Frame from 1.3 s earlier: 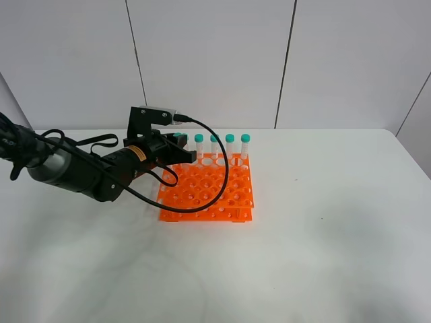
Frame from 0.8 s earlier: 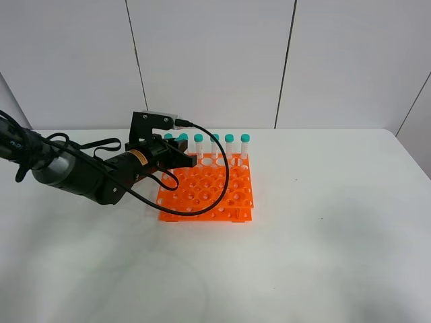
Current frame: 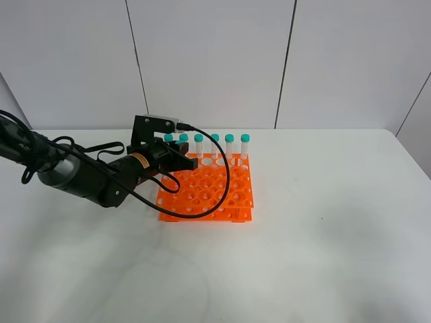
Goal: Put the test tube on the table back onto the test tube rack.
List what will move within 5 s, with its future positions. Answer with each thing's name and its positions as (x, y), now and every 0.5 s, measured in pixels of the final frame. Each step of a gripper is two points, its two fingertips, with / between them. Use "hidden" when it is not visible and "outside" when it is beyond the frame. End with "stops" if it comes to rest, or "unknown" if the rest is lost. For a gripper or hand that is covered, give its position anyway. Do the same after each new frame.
black robot gripper: (197, 164)/(187, 147) (197, 164)/(188, 148) (197, 164)/(188, 148) (196, 164)/(188, 148) (197, 166)/(189, 149) (199, 168)/(191, 150) (200, 169)/(192, 152) (201, 171)/(194, 153) stops

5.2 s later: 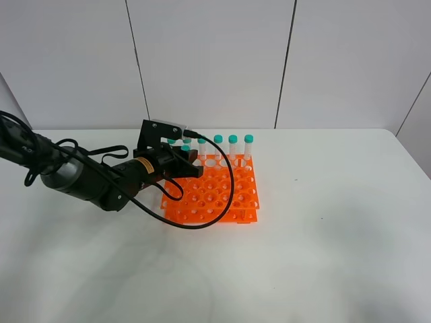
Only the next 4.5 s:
black robot gripper: (202, 171)/(197, 154) (201, 166)/(196, 149) (201, 156)/(195, 138) (199, 152)/(194, 135) (179, 138)/(173, 124) (131, 161)/(127, 143) (83, 184)/(80, 163) outside outside outside

